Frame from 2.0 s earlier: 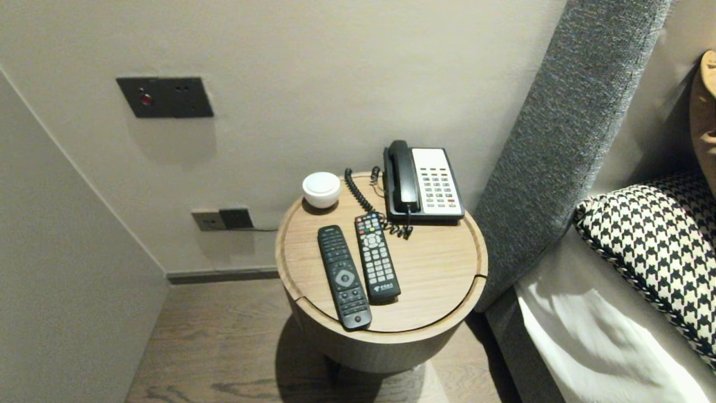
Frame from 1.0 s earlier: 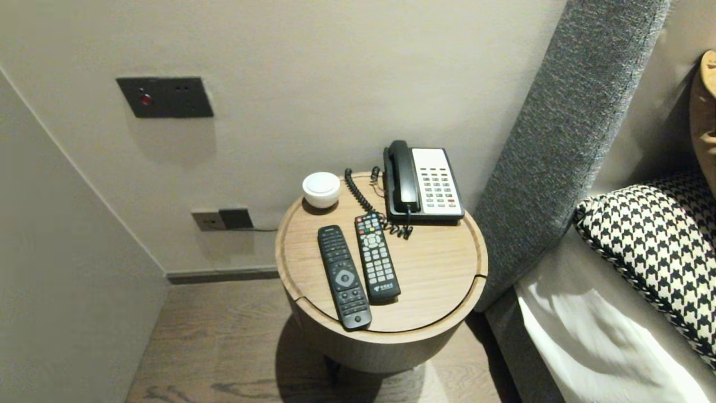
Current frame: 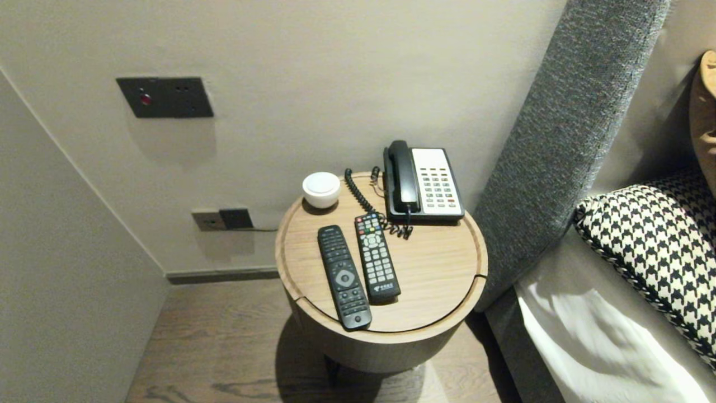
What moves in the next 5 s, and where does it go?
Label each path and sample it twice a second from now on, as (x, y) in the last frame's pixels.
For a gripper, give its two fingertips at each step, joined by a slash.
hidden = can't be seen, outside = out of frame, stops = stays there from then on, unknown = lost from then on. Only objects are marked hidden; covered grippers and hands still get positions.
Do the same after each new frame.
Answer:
curved wooden drawer: (386, 310) (386, 310) (386, 310) (386, 310) (386, 310) (386, 310) (387, 316) (390, 328) (394, 344) (399, 362) (401, 367)
black robot gripper: outside (52, 291)/(52, 286) (195, 271)/(195, 266) (283, 279)/(283, 275) (307, 294)/(308, 290) (306, 299)/(309, 296) (305, 307)/(309, 303) (305, 321)/(309, 317) (304, 342)/(309, 339) (298, 372)/(303, 368) (294, 390)/(299, 387)

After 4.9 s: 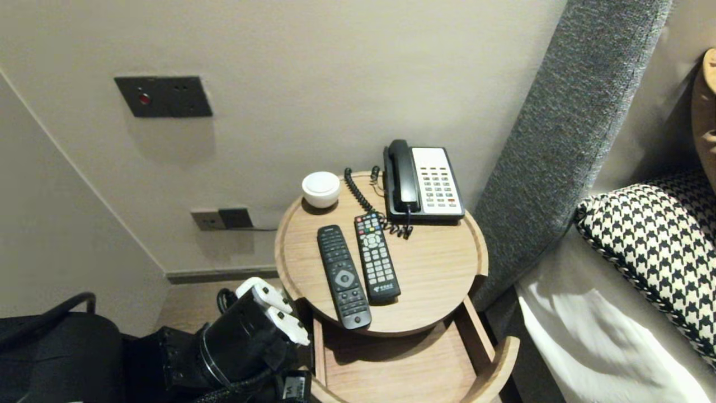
curved wooden drawer: (401, 367) (401, 367) (401, 367) (401, 369) (406, 387) (407, 394) stops
black robot gripper: (292, 392)/(296, 388) (301, 385)/(306, 382) (310, 379)/(315, 376) (318, 378)/(322, 375) (315, 401)/(319, 399) (312, 402)/(316, 402) (311, 402)/(316, 401) (309, 355)/(313, 352) (304, 275)/(308, 271) (302, 268)/(329, 248) (311, 272)/(343, 255)

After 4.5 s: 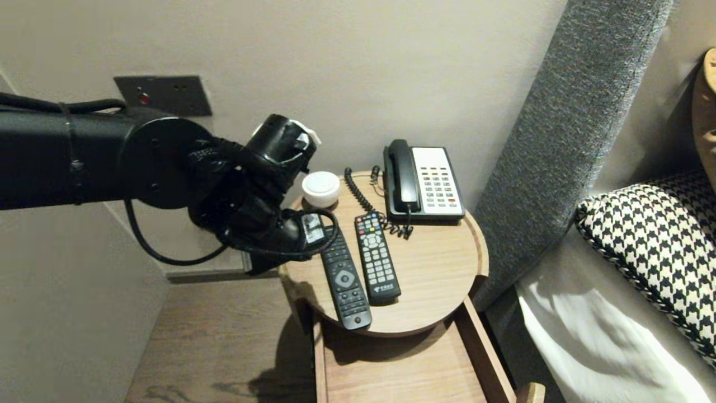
black robot gripper: (302, 268)/(330, 246) (312, 273)/(344, 255) (322, 278)/(358, 264) (327, 279)/(364, 268) (325, 278)/(362, 267) (317, 273)/(354, 263) (320, 276)/(357, 264) (323, 278)/(360, 265) (326, 280)/(363, 267) stops

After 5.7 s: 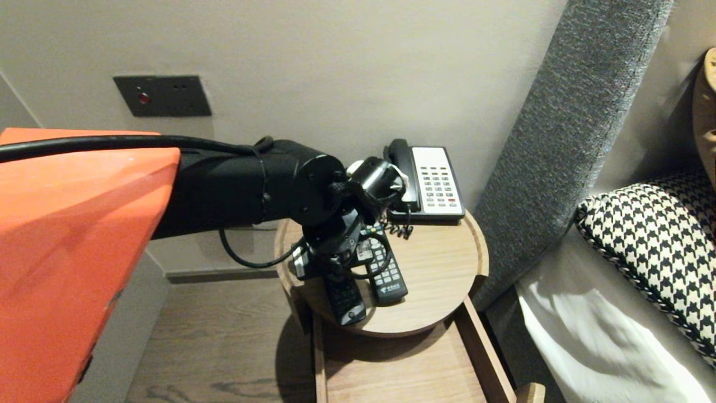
black remote with round pad: (339, 274) (325, 262) (304, 267) (297, 278) (294, 289) (294, 295) (292, 304) (291, 330) (290, 357) (290, 378) hidden
black robot gripper: (326, 275)/(354, 269) (311, 263)/(341, 257) (287, 263)/(320, 259) (280, 273)/(314, 270) (277, 283)/(312, 280) (277, 288)/(312, 286) (275, 295)/(310, 294) (275, 318)/(312, 319) (275, 341)/(314, 344) (280, 363)/(320, 368) (305, 384)/(342, 388)

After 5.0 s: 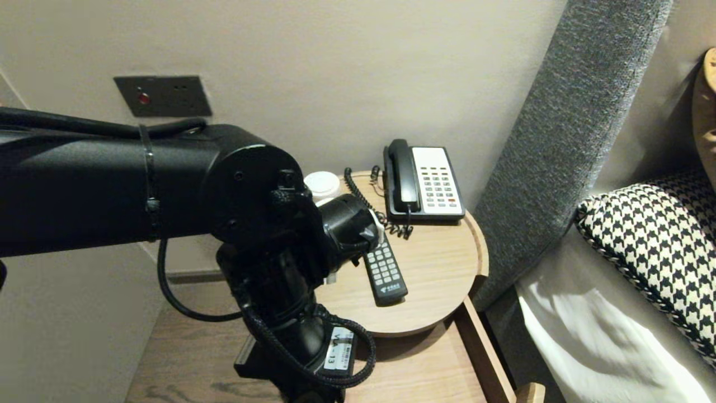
black remote with round pad: hidden hidden hidden (370, 397) (374, 394) (380, 388) (386, 382) (390, 377) (390, 374) (393, 370) (392, 368)
black robot gripper: (305, 384)/(342, 388) (322, 389)/(359, 392) (340, 391)/(375, 393) (350, 388)/(384, 390) (358, 384)/(391, 385) (365, 380)/(396, 381) (371, 377)/(402, 378) (376, 373)/(406, 373) (375, 371)/(406, 371) stops

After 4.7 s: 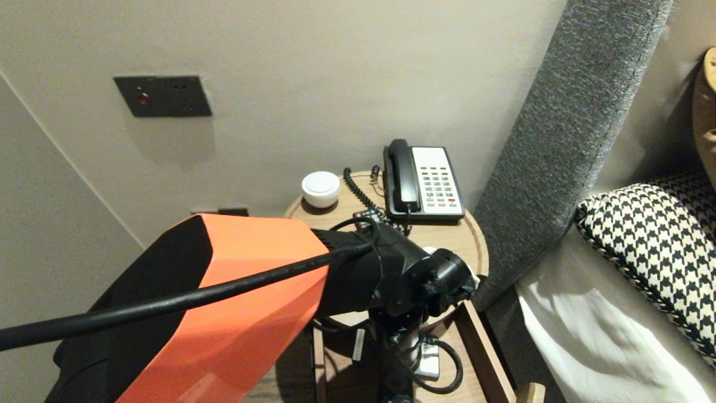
black remote with round pad: (395, 367) (389, 369) (381, 377) (380, 385) (379, 390) hidden hidden hidden hidden hidden hidden
black robot gripper: (380, 366)/(411, 365) (374, 368)/(404, 366) (367, 377)/(397, 373) (366, 385)/(396, 380) (364, 390)/(395, 383) (363, 390)/(394, 381) (359, 392)/(397, 379) stops

